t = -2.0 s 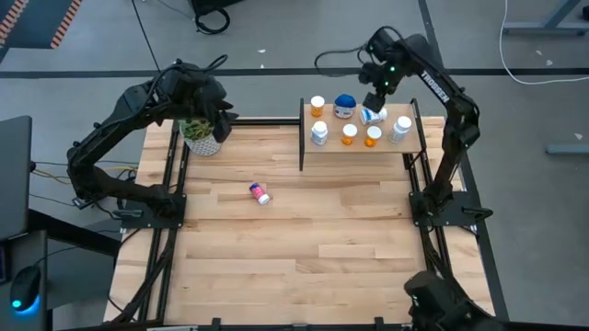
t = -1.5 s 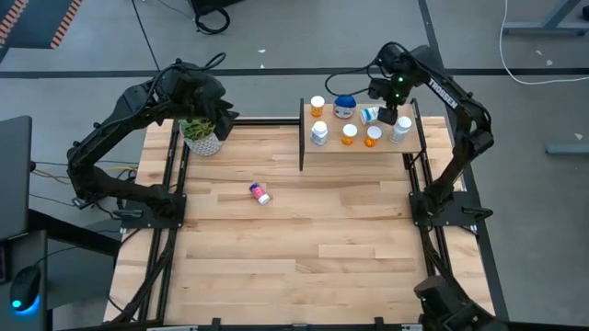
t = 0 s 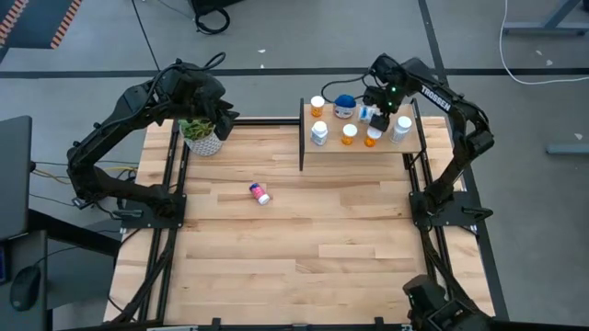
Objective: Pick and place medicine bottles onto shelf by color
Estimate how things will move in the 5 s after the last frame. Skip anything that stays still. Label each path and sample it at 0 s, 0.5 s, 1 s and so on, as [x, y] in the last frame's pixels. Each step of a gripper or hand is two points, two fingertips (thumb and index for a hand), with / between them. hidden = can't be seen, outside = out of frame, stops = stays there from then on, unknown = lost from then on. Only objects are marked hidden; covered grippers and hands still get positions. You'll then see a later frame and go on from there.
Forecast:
white bottle with light blue label: [372, 114] [373, 114] [374, 114] [383, 94] [370, 76] [348, 105] [333, 122] [326, 129] [323, 130] [319, 128] [330, 118]
robot's left gripper: [233, 107]/[239, 115] [232, 109]/[238, 116] [232, 109]/[238, 116] [233, 106]/[239, 114] [253, 61]/[260, 68] [305, 94]/[305, 104] [316, 105]/[317, 116] [317, 118]/[317, 129] [316, 121]/[316, 132] stops
robot's right gripper: [374, 126]/[380, 115] [377, 123]/[382, 112] [380, 124]/[384, 115] [395, 108]/[403, 99] [375, 91]/[384, 81] [349, 118]/[356, 108] [328, 137]/[334, 127] [324, 141]/[329, 130] [324, 143]/[329, 132] [325, 132]/[330, 121] [326, 122]/[332, 113]

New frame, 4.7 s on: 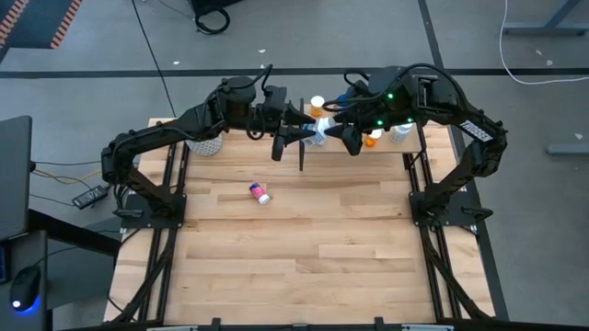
white bottle with light blue label: [318, 127] [335, 114] [367, 98] [377, 101] [375, 107] stops
robot's left gripper: [316, 123]/[316, 133] [315, 121]/[315, 132] [296, 92]/[297, 102] [284, 84]/[286, 95] [277, 86]/[279, 96] [277, 87]/[279, 98] [277, 87]/[279, 97] [277, 87]/[279, 97] [277, 89]/[279, 99] [276, 93]/[278, 102] [256, 129]/[255, 141]
robot's right gripper: [325, 131]/[330, 120] [330, 115]/[336, 107] [367, 96]/[379, 90] [378, 99]/[390, 94] [373, 108]/[385, 105] [374, 102]/[386, 100] [374, 101]/[386, 100] [375, 100]/[387, 100] [372, 103]/[385, 103] stops

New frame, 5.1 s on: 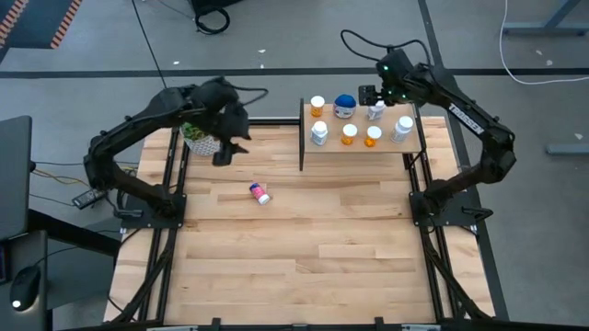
pink bottle with white cap: [260, 193] [260, 193] [260, 193] [260, 193] hidden hidden [311, 158] [313, 158] [316, 159] stops
robot's left gripper: [250, 140]/[248, 152] [258, 163]/[254, 176] [267, 173]/[259, 187] [257, 182]/[249, 195] [261, 189]/[252, 201] [263, 189]/[259, 197] [297, 161]/[298, 171] [310, 158]/[311, 169] [314, 158]/[314, 169] [318, 157]/[319, 169] [318, 155]/[318, 167]
robot's right gripper: [367, 98]/[384, 97] [361, 95]/[377, 92] [358, 100]/[371, 95] [352, 110]/[364, 102] [353, 109]/[364, 103] [352, 110]/[363, 104] [353, 134]/[362, 125] [328, 164]/[336, 152] [319, 163]/[328, 150] [315, 164]/[325, 149] [315, 168]/[325, 153]

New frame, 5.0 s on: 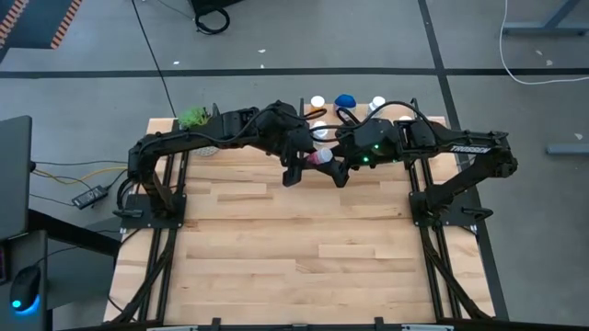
pink bottle with white cap: [318, 157] [319, 156] [320, 145] hidden [398, 104] [402, 100] [402, 96] [402, 101] [401, 105] stops
robot's left gripper: [318, 155]/[318, 167] [318, 154]/[318, 166] [315, 129]/[316, 148] [287, 102]/[293, 123] [274, 100]/[280, 120] [279, 98]/[284, 117] [277, 99]/[282, 118] stops
robot's right gripper: [315, 167]/[325, 153] [317, 161]/[324, 152] [320, 149]/[327, 142] [360, 116]/[371, 112] [389, 104]/[401, 103] [400, 96]/[412, 96] [395, 92]/[406, 93] [395, 102]/[406, 106] [396, 100]/[407, 105] [397, 100]/[406, 107] [397, 104]/[406, 110]

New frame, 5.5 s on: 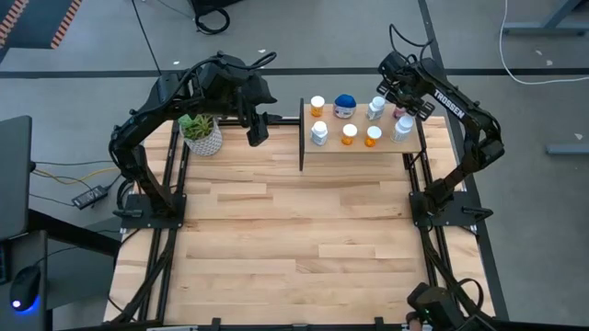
robot's left gripper: [275, 102]/[280, 117] [276, 102]/[280, 117] [276, 103]/[280, 116] [276, 103]/[280, 117] [273, 107]/[277, 120] [262, 124]/[263, 133] [247, 135]/[247, 137] [253, 151]/[253, 151] [246, 162]/[245, 162] [229, 167]/[229, 167] [229, 173]/[229, 173]
robot's right gripper: [397, 103]/[406, 110] [394, 102]/[405, 109] [389, 106]/[401, 111] [396, 102]/[409, 107] [375, 99]/[388, 101] [367, 116]/[378, 114] [376, 141]/[378, 140] [373, 160]/[373, 160] [365, 169]/[365, 169] [379, 164]/[379, 164] [373, 172]/[373, 172]

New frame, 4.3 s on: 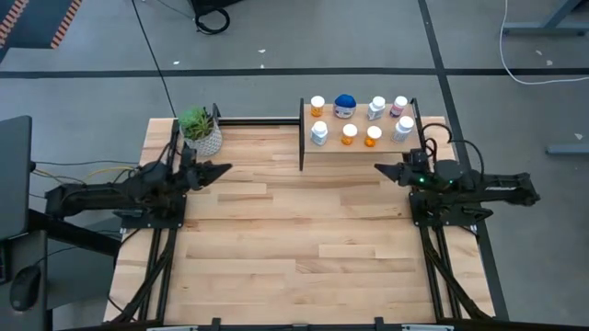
human hand: outside outside outside outside outside outside outside [1, 324]/[17, 288] [1, 317]/[16, 284] [1, 311]/[15, 281] [1, 310]/[15, 280]
robot's left gripper: [233, 166]/[233, 166] [229, 172]/[229, 172] [230, 176]/[230, 176] [232, 180]/[232, 180] [234, 184]/[234, 186] stops
robot's right gripper: [374, 164]/[374, 164] [376, 169]/[376, 169] [369, 173]/[369, 173] [369, 188]/[369, 188] [370, 186]/[370, 186] [400, 165]/[400, 164] [438, 152]/[437, 151] stops

